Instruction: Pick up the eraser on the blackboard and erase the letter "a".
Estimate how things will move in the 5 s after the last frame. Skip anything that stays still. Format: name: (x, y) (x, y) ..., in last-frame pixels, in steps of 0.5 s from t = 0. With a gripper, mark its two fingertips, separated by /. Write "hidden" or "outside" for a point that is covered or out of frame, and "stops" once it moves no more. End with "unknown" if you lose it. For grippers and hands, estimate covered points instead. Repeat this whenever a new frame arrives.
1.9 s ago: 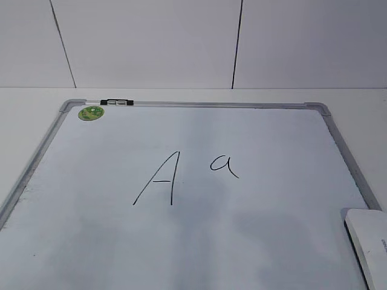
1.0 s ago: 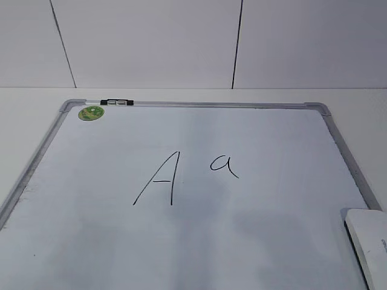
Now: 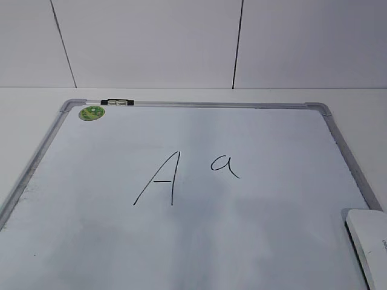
right gripper: outside outside outside outside outside (374, 269)/(386, 270) (370, 268)/(386, 269) (373, 258)/(386, 259) (381, 252)/(386, 254) (377, 255)/(386, 257) (367, 258)/(386, 260)

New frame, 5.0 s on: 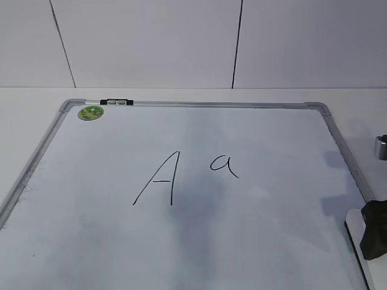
white whiteboard eraser: (381, 254) (381, 254) (381, 254) (381, 254) (381, 254) (381, 254) (382, 249) (384, 238) (380, 233) (370, 233) (365, 236)
right gripper: (366, 259)/(386, 260) (361, 259)/(386, 261) (357, 259)/(386, 261) (358, 259)/(386, 261) (358, 260)/(386, 262) (358, 260)/(386, 262) (359, 252)/(386, 254) (361, 240)/(386, 242) (356, 233)/(386, 237) (345, 232)/(386, 236) (340, 234)/(386, 238)

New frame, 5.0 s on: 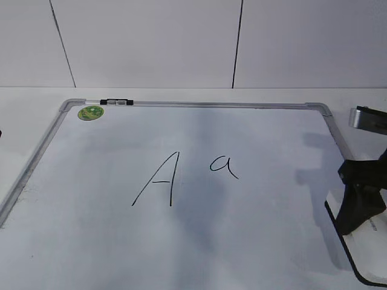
white whiteboard eraser: (365, 236) (365, 236) (365, 236) (365, 236) (365, 236) (365, 236) (361, 228) (342, 201) (285, 161) (257, 171) (249, 167)
left gripper: outside (14, 175)/(0, 176) (16, 183)/(0, 184) (18, 186)/(0, 187) (19, 188)/(0, 190) (20, 189)/(7, 190) (20, 189)/(11, 190) stops
right gripper: (340, 234)/(386, 238) (340, 234)/(386, 238) (340, 234)/(386, 238) (340, 234)/(386, 238) (340, 234)/(386, 238) (340, 234)/(386, 238) (336, 226)/(386, 227) (318, 198)/(372, 201) (264, 159)/(309, 152) (237, 174)/(277, 165) (230, 170)/(268, 161)

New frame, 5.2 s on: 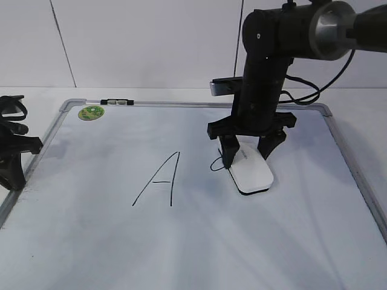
white whiteboard eraser: (246, 166) (242, 167) (225, 175) (226, 174) (236, 168) (252, 140) (278, 81) (346, 64) (386, 90) (369, 123) (350, 148)
right gripper: (227, 168)/(264, 159) (223, 170)/(260, 161) (206, 178)/(244, 167) (207, 178)/(245, 166) (217, 172)/(255, 163) (232, 140)/(272, 134) (255, 82)/(303, 79) (325, 68)/(358, 66) (374, 96)/(386, 96) (350, 126)/(382, 125) (328, 149)/(373, 147)

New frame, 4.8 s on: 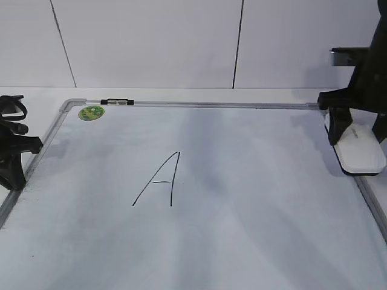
white whiteboard eraser: (356, 143) (343, 155) (339, 155) stops
left gripper: (19, 189)/(11, 190) (19, 189)/(11, 190) (19, 189)/(11, 190) (19, 189)/(11, 190) (19, 189)/(11, 190) (19, 189)/(7, 190) (19, 189)/(4, 190) (18, 187)/(1, 188) outside outside outside
right gripper: (333, 144)/(379, 143) (322, 155)/(363, 155) (318, 156)/(359, 156) (315, 155)/(356, 156) (317, 156)/(358, 156) (328, 130)/(368, 130) (338, 103)/(379, 103) (348, 79)/(386, 79) (366, 43)/(386, 43) outside outside

